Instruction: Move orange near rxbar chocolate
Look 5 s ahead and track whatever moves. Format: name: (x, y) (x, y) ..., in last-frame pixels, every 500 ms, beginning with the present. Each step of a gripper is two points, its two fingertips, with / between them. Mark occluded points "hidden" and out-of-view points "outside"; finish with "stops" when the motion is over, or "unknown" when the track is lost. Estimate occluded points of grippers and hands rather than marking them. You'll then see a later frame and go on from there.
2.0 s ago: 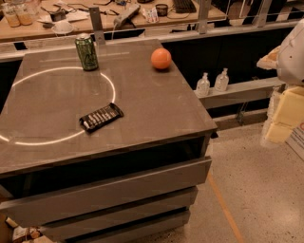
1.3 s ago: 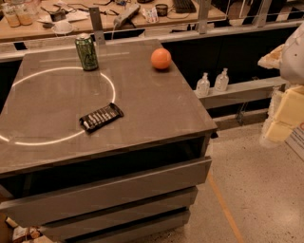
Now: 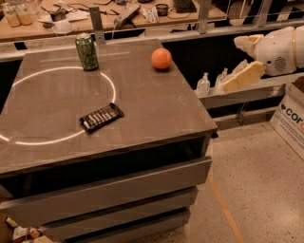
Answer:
robot gripper: (219, 90)/(236, 41) (215, 88)/(235, 41) (200, 83)/(230, 41) (185, 78)/(218, 43) (171, 77)/(199, 45) (161, 75)/(185, 45) (155, 74)/(175, 46) (154, 69)/(163, 49) (155, 65)/(160, 48) (159, 66)/(162, 48) (161, 70)/(163, 51)

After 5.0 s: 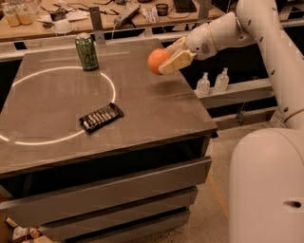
orange: (161, 62) (157, 61) (153, 59) (140, 80) (128, 100) (126, 102) (123, 104) (128, 101) (133, 99) stops
robot gripper: (161, 70)/(163, 51) (157, 69)/(159, 50) (153, 68)/(155, 48) (141, 89)/(142, 69) (128, 109)/(130, 90) (126, 112)/(128, 92) (124, 114)/(126, 94) (129, 119)/(132, 87) (133, 124)/(136, 82) (136, 124)/(140, 78) (142, 120)/(148, 73)

